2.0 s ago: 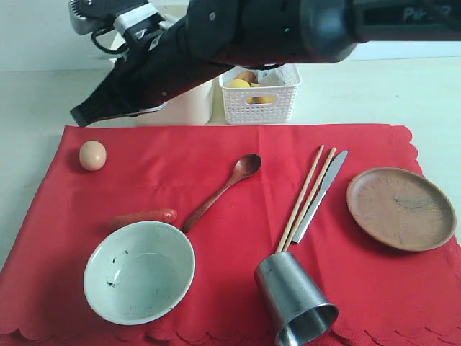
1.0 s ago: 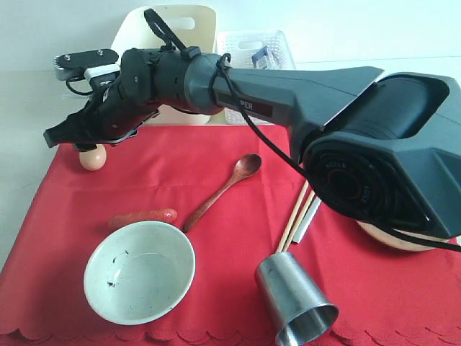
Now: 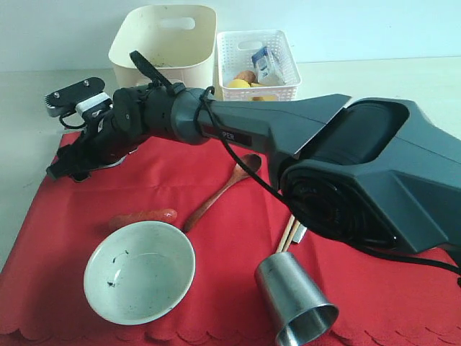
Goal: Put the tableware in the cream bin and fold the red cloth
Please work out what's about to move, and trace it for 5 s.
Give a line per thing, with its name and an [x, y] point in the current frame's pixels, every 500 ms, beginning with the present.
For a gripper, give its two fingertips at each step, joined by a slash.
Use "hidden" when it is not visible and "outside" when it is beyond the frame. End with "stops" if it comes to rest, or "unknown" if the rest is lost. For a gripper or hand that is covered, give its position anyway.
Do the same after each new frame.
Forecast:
brown egg: hidden hidden [92, 156] [96, 145] [127, 134] [205, 95] hidden hidden hidden [260, 81] [260, 82]
robot's right gripper: [68, 171]/[105, 152] [73, 167]/[100, 153] [78, 170]/[105, 154] [82, 158]/[109, 139] [108, 147]/[134, 126] [192, 99]/[218, 82] [253, 61]/[279, 49] [260, 68]/[285, 58] [254, 65]/[278, 57] [251, 69]/[280, 60] [254, 77]/[285, 68]

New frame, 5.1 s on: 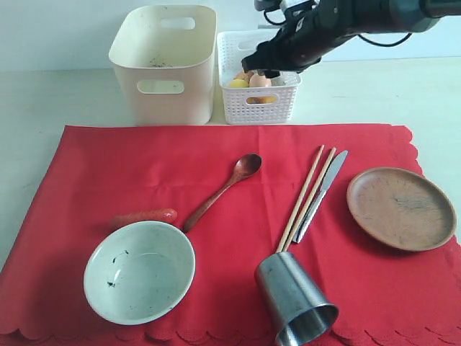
pale green bowl: [139, 272] [139, 272] [139, 272] [139, 272] [138, 272] [135, 269] [128, 254] [114, 205] [116, 138] [134, 49] [146, 9]
robot's right gripper: [259, 69]/[286, 61] [295, 34]/[295, 34] [272, 74]/[273, 74] [201, 164]/[219, 150] [152, 249]/[179, 215] [161, 236]/[166, 230] [153, 217]/[155, 214] [136, 169]/[139, 166] [146, 111]/[149, 109] [168, 23]/[172, 23] outside

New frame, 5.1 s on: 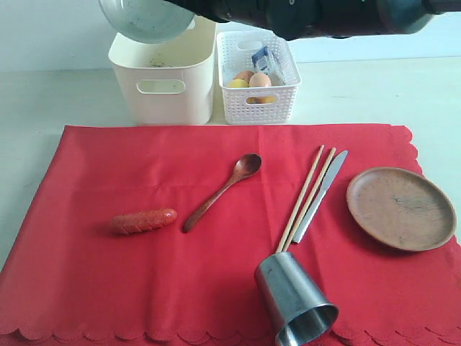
brown egg: [260, 83] [260, 83] [261, 90] [262, 99] hidden hidden hidden hidden hidden hidden [262, 99]
pale green bowl: [148, 1] [163, 62] [169, 86] [169, 86] [169, 86] [169, 86] [169, 86] [169, 86] [169, 86] [169, 86] hidden
red sausage: [143, 221] [143, 221] [143, 221] [143, 221] [143, 221] [143, 221] [143, 221] [143, 221] hidden hidden [130, 157]
robot's right gripper: outside [177, 11]/[200, 17] [162, 37]/[202, 39] [175, 44]/[187, 42] [198, 103]/[198, 103] [162, 146]/[163, 146] [131, 223]/[142, 201] [134, 248]/[145, 207] [142, 242]/[148, 218] [137, 235]/[146, 212] [127, 178]/[137, 154]

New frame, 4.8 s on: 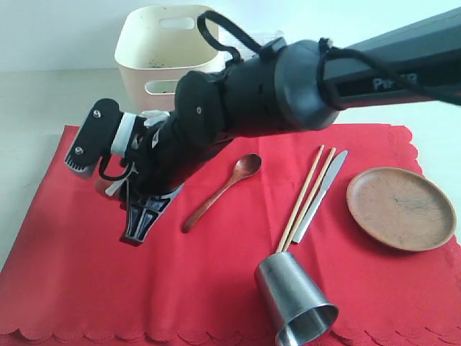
red sausage: [126, 191] [157, 124] [212, 77] [268, 30] [265, 39] [259, 79] stops
robot's right gripper: [127, 209]/[136, 185] [160, 128]/[173, 107] [223, 63]/[238, 47] [261, 47]/[278, 35] [250, 51]/[268, 45] [240, 57]/[279, 47] [234, 59]/[273, 44] [247, 52]/[271, 41] [284, 35]/[285, 34] [328, 106]/[328, 106] [329, 260]/[336, 220]

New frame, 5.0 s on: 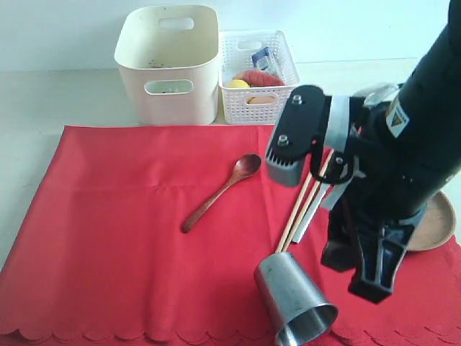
steel cup: [295, 298] [295, 298] [290, 296] [256, 265] [221, 224] [187, 140] [190, 69] [209, 36] [182, 20] [185, 23] [186, 24]
robot's right gripper: [329, 260]/[336, 220] [319, 334]/[318, 252] [296, 321]/[299, 256] [291, 276]/[292, 272] [259, 217]/[260, 213] [226, 138]/[228, 134] [234, 70]/[236, 66] [246, 52]/[248, 50] [209, 29]/[211, 27] [213, 43]/[215, 41] [212, 41]/[214, 39]

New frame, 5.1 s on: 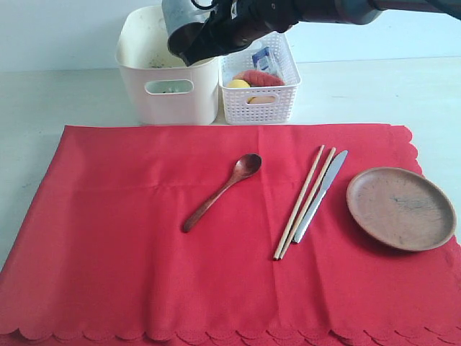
steel cup: [186, 24] [172, 79] stops
robot's right gripper: [211, 41]/[215, 39] [200, 47]/[225, 31] [214, 66]/[240, 51] [237, 41]/[266, 21] [246, 57]/[258, 47] [219, 134]/[219, 134] [218, 183]/[221, 153] [222, 203]/[223, 174] [213, 204]/[211, 173] [220, 204]/[218, 174] [218, 193]/[217, 188]

